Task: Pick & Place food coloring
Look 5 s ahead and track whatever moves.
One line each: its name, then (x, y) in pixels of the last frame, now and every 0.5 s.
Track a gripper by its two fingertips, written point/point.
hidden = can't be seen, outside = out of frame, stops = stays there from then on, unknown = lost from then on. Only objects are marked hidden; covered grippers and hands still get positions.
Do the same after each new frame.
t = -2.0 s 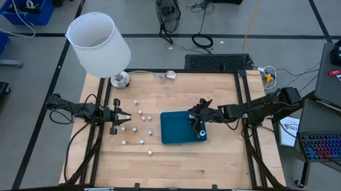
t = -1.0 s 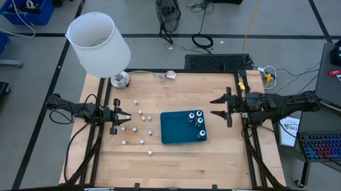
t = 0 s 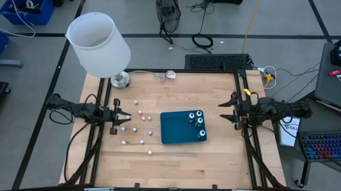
robot's left gripper: (132, 115)/(132, 119) (132, 115)/(132, 119) (132, 115)/(132, 119) (132, 115)/(132, 119) (132, 115)/(132, 119) (130, 113)/(129, 117) (130, 109)/(130, 113) (125, 93)/(126, 95) (135, 97)/(141, 101) (132, 101)/(138, 104) (129, 100)/(134, 103)

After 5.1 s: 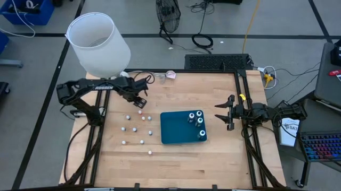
robot's left gripper: (131, 100)/(136, 103) (134, 100)/(138, 104) (133, 100)/(138, 103) (133, 101)/(138, 104) (134, 102)/(137, 104) (137, 100)/(138, 102) (159, 108)/(160, 110) (167, 117)/(167, 120) (167, 121)/(167, 123) (168, 121)/(169, 125) (158, 110)/(161, 116)

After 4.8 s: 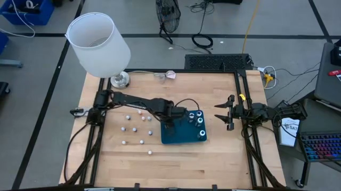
robot's left gripper: (167, 117)/(169, 124) (145, 105)/(149, 111) (136, 107)/(143, 112) (136, 108)/(143, 113) (135, 110)/(142, 115) (136, 110)/(143, 115) (136, 109)/(142, 114) (136, 109)/(142, 114) (138, 111)/(141, 113) (141, 110)/(142, 112) (154, 106)/(155, 108)

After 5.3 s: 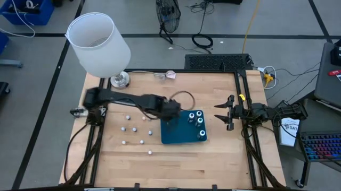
robot's left gripper: (169, 113)/(170, 115) (176, 121)/(176, 123) (175, 119)/(176, 124) (168, 113)/(169, 118) (145, 111)/(148, 116) (139, 115)/(144, 122) (141, 114)/(146, 121) (140, 114)/(145, 121) (140, 114)/(145, 121) (142, 116)/(143, 119) (142, 117)/(143, 119)

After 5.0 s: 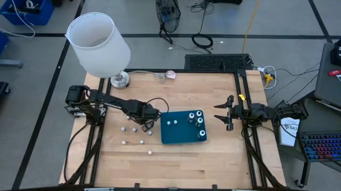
robot's left gripper: (142, 117)/(143, 119) (145, 118)/(146, 120) (163, 119)/(164, 121) (165, 129)/(165, 129) (152, 118)/(153, 119) (147, 115)/(152, 120) (146, 115)/(151, 120) (149, 116)/(152, 120) (147, 117)/(150, 120) (150, 117)/(151, 119) (150, 120)/(151, 121)

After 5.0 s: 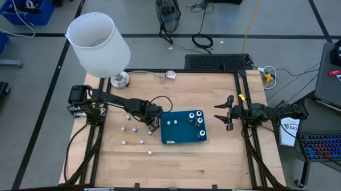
robot's left gripper: (150, 120)/(151, 121) (148, 120)/(149, 121) (159, 120)/(160, 121) (170, 129)/(170, 129) (162, 117)/(163, 119) (132, 113)/(138, 118) (126, 115)/(133, 118) (125, 115)/(132, 118) stops

